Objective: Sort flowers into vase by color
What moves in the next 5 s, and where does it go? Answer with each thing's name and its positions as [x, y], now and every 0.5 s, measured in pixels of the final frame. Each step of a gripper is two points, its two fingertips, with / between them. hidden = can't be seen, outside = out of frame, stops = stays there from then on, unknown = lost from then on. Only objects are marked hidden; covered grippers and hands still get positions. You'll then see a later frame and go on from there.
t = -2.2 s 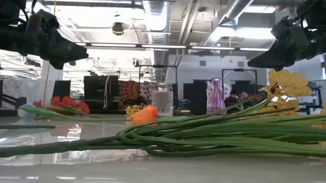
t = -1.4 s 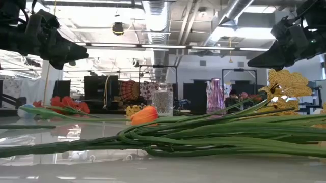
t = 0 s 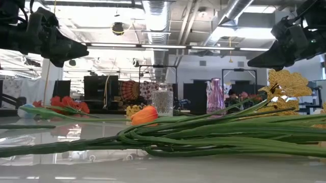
red flower bunch: [23, 127] [23, 127] [23, 127] [23, 127] [23, 127] [23, 127] [21, 119] [18, 112] [27, 114] [28, 123] [28, 121]
robot's left gripper: [88, 53]/[86, 49] [88, 55]/[87, 50] [87, 54]/[85, 48] [87, 60]/[85, 54] [88, 62]/[86, 57] [88, 64]/[87, 59] [88, 65]/[88, 60] [88, 65]/[87, 60] [88, 68]/[87, 64] stops
robot's right gripper: [248, 64]/[247, 65] [242, 33]/[241, 35] [185, 9]/[184, 11] outside outside outside outside [34, 116]/[35, 116] [74, 93]/[76, 95] [55, 121]/[64, 122] [65, 126]/[66, 126]

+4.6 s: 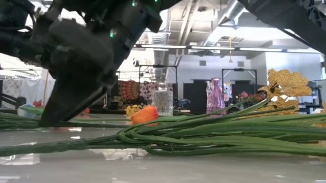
red flower bunch: [28, 123] [28, 120] [59, 52] [120, 42] [182, 32] [207, 28] [201, 35] [203, 32] [203, 33] [201, 36] [197, 42]
robot's left gripper: [88, 69]/[88, 65] [88, 70]/[88, 66] [88, 73]/[86, 70] [88, 75]/[89, 72] [88, 74]/[89, 72] [88, 77]/[89, 74] stops
robot's right gripper: [46, 128]/[57, 128] [72, 120]/[73, 120] [144, 41]/[144, 41] [211, 39]/[211, 39] [210, 45]/[210, 45] [208, 50]/[209, 50] [208, 56]/[208, 56] [210, 52]/[210, 52] [212, 53]/[212, 53] [207, 56]/[208, 56] [206, 59]/[206, 59]

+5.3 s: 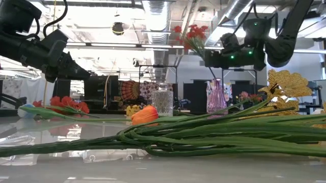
red flower bunch: [195, 44] [208, 54] [216, 59] stops
red flower bunch: [65, 108] [65, 108] [65, 108] [65, 108] [65, 108] [65, 108] [65, 108] [70, 102] [90, 85] [92, 108] [92, 108]
robot's left gripper: [87, 78]/[89, 76] [87, 78]/[89, 76] [87, 78]/[89, 76] [87, 78]/[89, 76] [88, 71]/[89, 68] [67, 80]/[72, 79] [67, 80]/[71, 80] [67, 80]/[71, 80] [86, 69]/[86, 65] [87, 65]/[85, 60] [91, 58]/[91, 54]
robot's right gripper: [204, 62]/[205, 62] [208, 60]/[214, 60] [215, 60]/[225, 56] [203, 22]/[210, 28] [126, 33]/[133, 37] [87, 90]/[98, 91] [85, 110]/[95, 111] [94, 119]/[95, 119] [119, 68]/[119, 68] [152, 41]/[152, 41] [126, 61]/[128, 62]

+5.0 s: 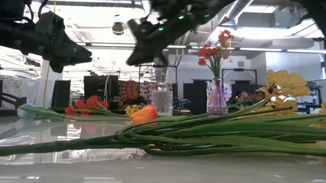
red flower bunch: [92, 108] [92, 108] [92, 108] [91, 108] [95, 64] hidden hidden [118, 11] [117, 15] [118, 13] [120, 10]
robot's left gripper: [91, 58]/[91, 54] [92, 51]/[91, 47] [92, 53]/[91, 49] [91, 53]/[91, 50] [91, 53]/[91, 50] [93, 45]/[91, 40] [99, 24]/[96, 17] [117, 26]/[113, 18] [122, 26]/[119, 19] [121, 34]/[121, 34] [117, 50]/[117, 50]
robot's right gripper: [126, 61]/[128, 62] [110, 98]/[113, 99] [108, 108]/[119, 111] [111, 114]/[114, 114] [121, 65]/[122, 65] [154, 14]/[154, 15] outside outside [113, 4]/[114, 5] [109, 2]/[110, 10] [111, 18]/[114, 25]

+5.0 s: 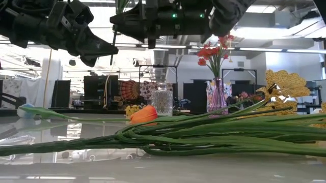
red flower bunch: [120, 10] [154, 9] [189, 8] [216, 12] [221, 18] [218, 21] [217, 24] [216, 32] [219, 37] [222, 42] [225, 43]
robot's left gripper: [117, 50]/[117, 50] [116, 52]/[116, 52] [114, 65]/[112, 62] [116, 63]/[114, 60] [116, 64]/[114, 62] [114, 68]/[113, 65] stops
robot's right gripper: [111, 18]/[114, 25] [112, 22]/[114, 25] [156, 27]/[157, 27] [220, 39]/[220, 39] [216, 51]/[216, 51] [217, 47]/[217, 47] [216, 51]/[216, 51] [214, 65]/[215, 65] [216, 74]/[216, 74] [214, 75]/[219, 75] [219, 78]/[226, 77]

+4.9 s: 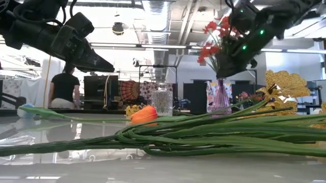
red flower bunch: [224, 43] [228, 43] [233, 43] [232, 43] [232, 44] [232, 46] stops
robot's right gripper: [216, 78]/[223, 78] [225, 69]/[230, 69] [243, 79]/[248, 80] [245, 58]/[250, 57] [236, 45]/[239, 45] [230, 60]/[230, 60] [234, 50]/[237, 51] [273, 87]/[280, 87] [265, 107]/[276, 108] [261, 122]/[273, 121] [279, 121]/[280, 121]

